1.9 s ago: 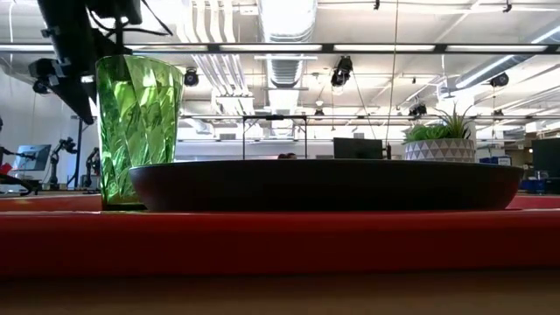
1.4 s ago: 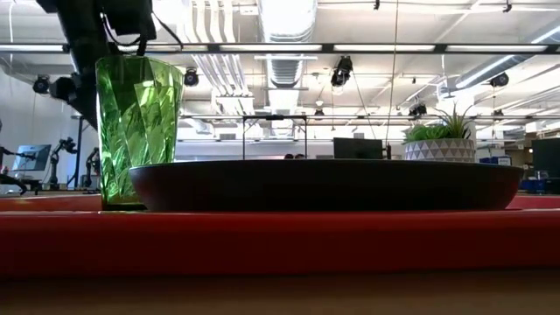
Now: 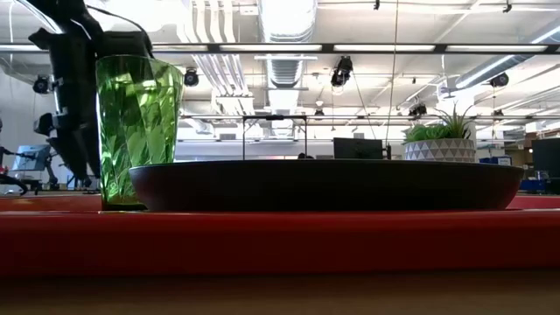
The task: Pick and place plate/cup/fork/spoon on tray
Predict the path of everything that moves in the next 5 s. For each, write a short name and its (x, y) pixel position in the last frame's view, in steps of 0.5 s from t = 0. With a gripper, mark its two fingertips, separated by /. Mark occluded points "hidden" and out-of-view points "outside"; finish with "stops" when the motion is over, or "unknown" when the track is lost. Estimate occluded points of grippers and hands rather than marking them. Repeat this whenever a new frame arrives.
metal spoon: hidden hidden hidden hidden hidden hidden (173, 170) (205, 153) (245, 133) (279, 130) (305, 143)
robot's left gripper: (92, 168)/(109, 165) (114, 178)/(134, 175) (127, 189)/(147, 188) (130, 178)/(150, 176) (122, 194)/(143, 193) (131, 198)/(132, 198) (160, 169)/(161, 169) (212, 114)/(212, 114) (250, 98)/(250, 98) (279, 102)/(279, 102) (312, 120)/(312, 120)

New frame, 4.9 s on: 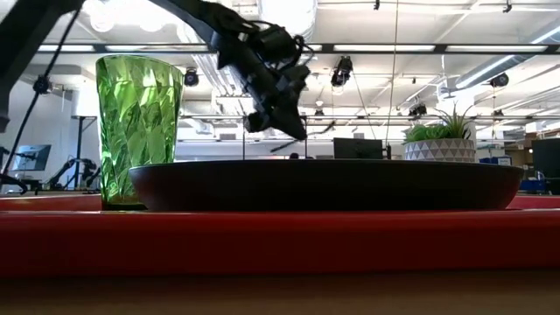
metal spoon: (303, 138) (314, 163) hidden hidden hidden hidden hidden hidden hidden hidden hidden
robot's left gripper: (306, 114)/(306, 114) (321, 143)/(321, 143) (323, 147)/(324, 146) (323, 148)/(324, 147) (273, 50)/(273, 49) outside outside outside outside outside outside
robot's right gripper: outside outside outside outside (350, 12)/(351, 12) (298, 79)/(298, 80) (267, 115)/(275, 122) (300, 154)/(313, 157) (297, 200)/(312, 201) (276, 178)/(290, 182) (285, 190)/(299, 192)

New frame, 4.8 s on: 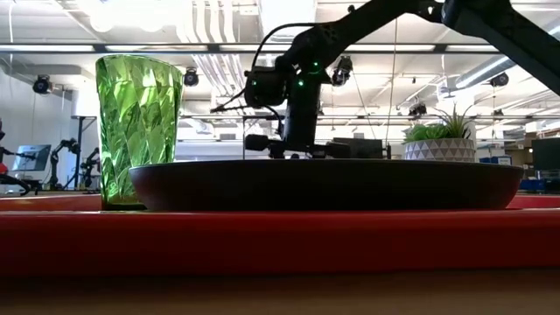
metal spoon: hidden hidden hidden hidden hidden hidden hidden hidden (385, 113) (443, 108) (480, 138)
robot's right gripper: (282, 189)/(297, 191) (281, 189)/(295, 192) (288, 203)/(303, 206) (296, 205)/(311, 207) (290, 202)/(304, 204) (299, 209)/(305, 210) (305, 211)/(305, 211) (316, 147)/(316, 147) (368, 113)/(368, 113) (477, 97)/(477, 97) (516, 161)/(516, 161)

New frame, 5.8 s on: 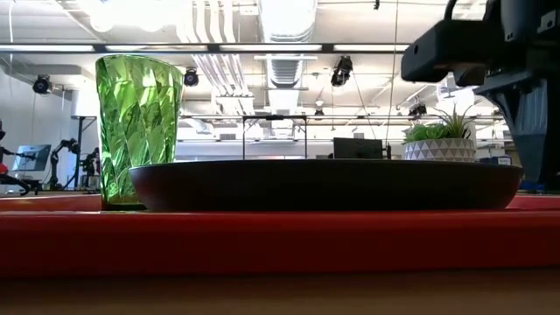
green faceted cup: (139, 132) (139, 132) (139, 132) (139, 132) (139, 132) (139, 132) (132, 132) (119, 132) (137, 136) (166, 140) (174, 143)
black plate: (326, 186) (326, 186) (326, 186) (326, 186) (326, 186) (326, 186) (314, 186) (293, 186) (301, 187) (323, 187) (327, 188)
red tray: (280, 235) (280, 235) (280, 235) (280, 235) (280, 235) (280, 235) (275, 235) (268, 234) (273, 225) (284, 217) (291, 215)
robot's right gripper: (558, 191)/(558, 191) (556, 238)/(557, 238) (556, 237)/outside outside (474, 166)/(490, 168) (374, 170)/(374, 170) (329, 190)/(329, 190) (307, 210)/(307, 210) (306, 207)/(306, 207) (313, 204)/(313, 204) (294, 155)/(294, 155)

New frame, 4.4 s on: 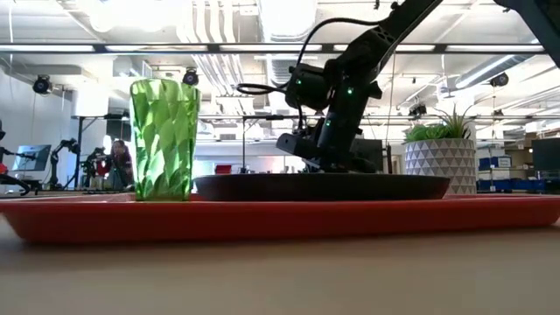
robot's left gripper: outside outside (56, 11)/(56, 11) (67, 47)/(67, 46) (71, 82)/(71, 81) outside outside outside outside outside outside
robot's right gripper: (312, 204)/(312, 204) (301, 173)/(301, 174) (253, 11)/(253, 11) outside outside outside outside outside stops

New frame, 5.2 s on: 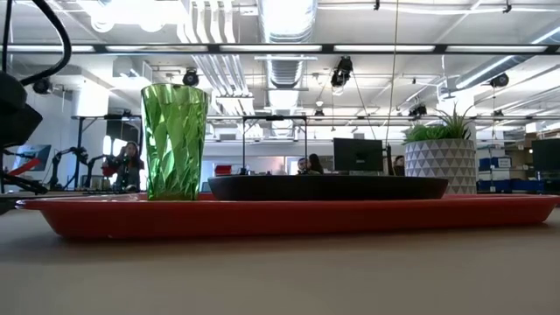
black plate: (328, 188) (328, 188) (328, 188) (328, 188) (328, 188) (328, 188) (328, 188) (328, 188) (330, 188) (342, 188) (353, 188)
red tray: (291, 215) (291, 215) (291, 215) (291, 215) (291, 215) (291, 215) (291, 215) (291, 215) (293, 215) (305, 215) (312, 215)
metal fork: (3, 207) (31, 168) (39, 150) (42, 141) (77, 142) (131, 153) (173, 162) hidden hidden hidden (197, 175)
robot's left gripper: outside (25, 151)/(25, 151) (22, 130)/(22, 130) (10, 128)/(10, 128) (107, 86)/(107, 86) (159, 113)/(159, 113) (193, 136)/(193, 136) (192, 160)/(192, 160) (187, 190)/(187, 190) (208, 191)/(208, 191) (223, 142)/(223, 142)
robot's right gripper: outside outside outside (353, 83)/(353, 84) (332, 72)/(332, 72) (317, 43)/(317, 43) (322, 41)/(322, 41) stops

